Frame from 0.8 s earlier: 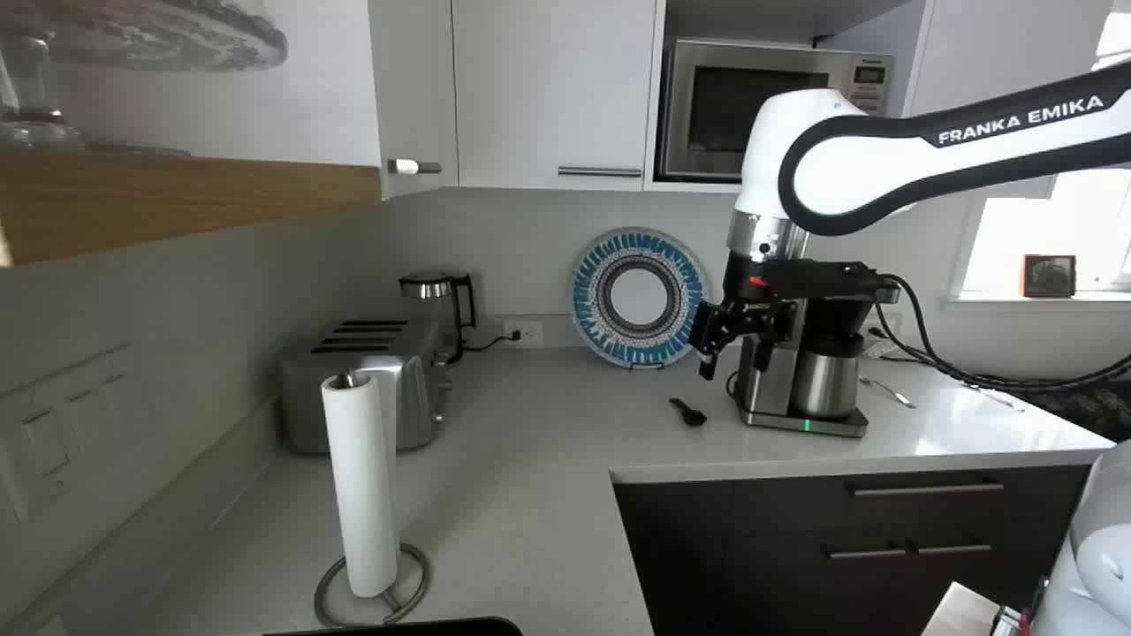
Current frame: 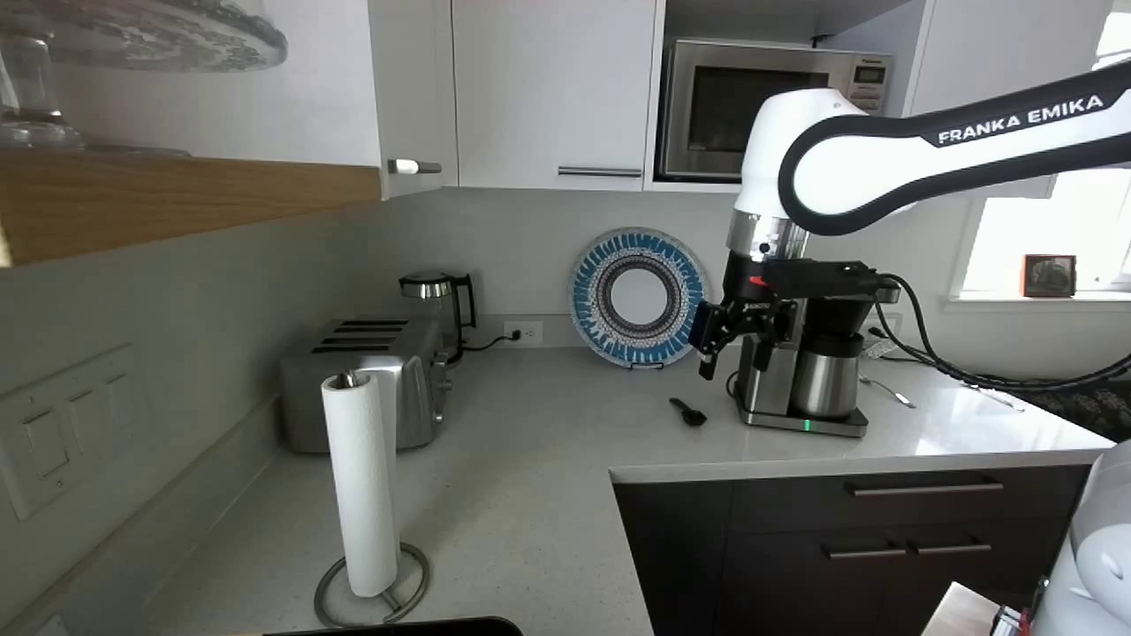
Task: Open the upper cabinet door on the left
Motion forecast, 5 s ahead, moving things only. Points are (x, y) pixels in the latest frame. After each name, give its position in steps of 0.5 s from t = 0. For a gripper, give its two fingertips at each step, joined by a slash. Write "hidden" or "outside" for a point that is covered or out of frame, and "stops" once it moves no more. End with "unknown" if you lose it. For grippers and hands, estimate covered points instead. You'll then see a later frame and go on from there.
gripper: (757, 369)/(708, 377) (728, 329)/(679, 330) (672, 252)/(630, 220) (629, 229)/(590, 180) (558, 194)/(521, 128) (508, 197)/(476, 127) (508, 191)/(478, 120) (505, 181)/(481, 110) (484, 182)/(469, 110) (450, 188)/(438, 118) (409, 201)/(399, 145)

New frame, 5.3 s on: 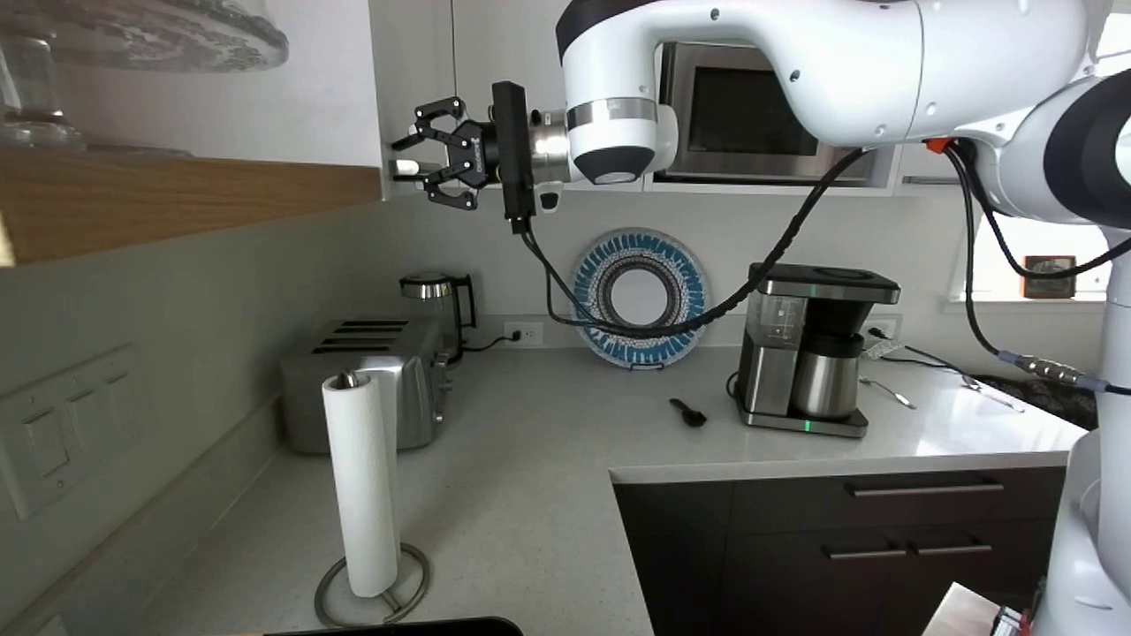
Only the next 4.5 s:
white cabinet door with bar handle: (401, 97) (403, 97) (434, 97) (467, 97) (495, 97) (518, 97) stops
gripper: (397, 178)/(391, 148) (395, 174)/(394, 166) (422, 175)/(421, 167) (491, 178)/(489, 171) (556, 180)/(554, 170) (602, 180)/(598, 139) (650, 132)/(651, 76) (659, 165)/(656, 111) (659, 261)/(646, 212) (666, 273)/(638, 225)

